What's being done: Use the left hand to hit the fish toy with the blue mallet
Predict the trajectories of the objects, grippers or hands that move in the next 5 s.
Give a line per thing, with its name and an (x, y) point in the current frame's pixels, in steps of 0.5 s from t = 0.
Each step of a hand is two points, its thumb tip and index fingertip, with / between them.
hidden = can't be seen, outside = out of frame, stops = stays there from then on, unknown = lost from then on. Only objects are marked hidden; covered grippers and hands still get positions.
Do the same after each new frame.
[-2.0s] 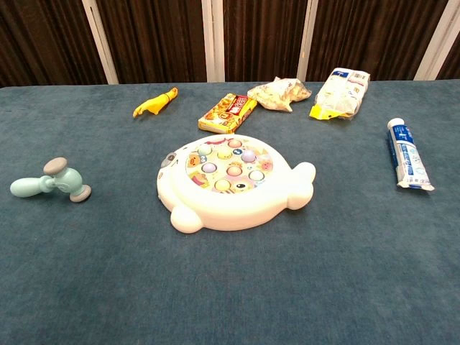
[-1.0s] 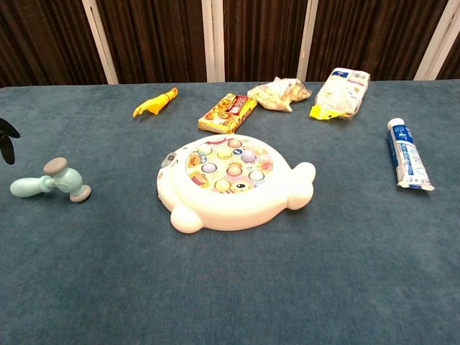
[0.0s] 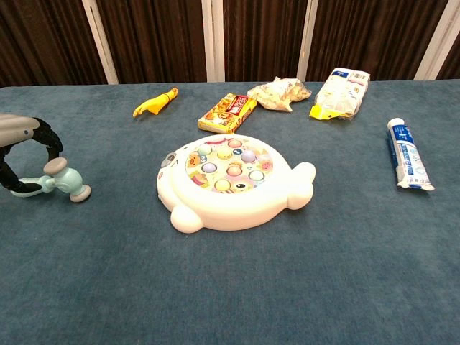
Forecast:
light blue toy mallet: (53, 183) (53, 183) (53, 183) (54, 179) (62, 169) (73, 153) (121, 109) (180, 95) (180, 116) (181, 124) (184, 127)
left robot hand: (42, 187)/(62, 150) (52, 190)/(70, 156) (56, 188)/(72, 159) (57, 185)/(69, 159) (66, 174)/(75, 151) (80, 160)/(86, 134) (128, 115)/(134, 88) (189, 101)/(199, 74) (188, 123)/(200, 96) (190, 129)/(201, 103) (192, 132)/(204, 105)

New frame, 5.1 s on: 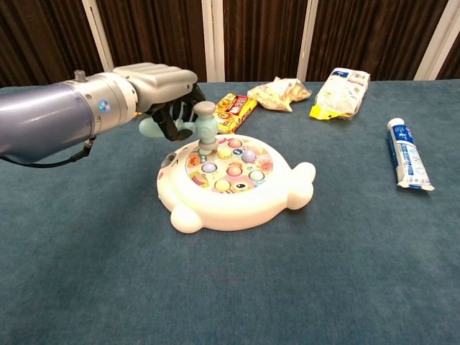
light blue toy mallet: (185, 127) (201, 125) (202, 131) (197, 123) (148, 121) (80, 153) (72, 179) (67, 190) (57, 195) (61, 189) (65, 185)
left robot hand: (193, 132)/(204, 106) (208, 130)/(220, 103) (209, 137)/(221, 109) (205, 129)/(216, 100) (156, 126)/(166, 96) (87, 159)/(97, 131) (79, 185)/(90, 158) (74, 197)/(86, 170) (60, 205)/(73, 180) (60, 196)/(72, 171) (60, 187)/(70, 163)

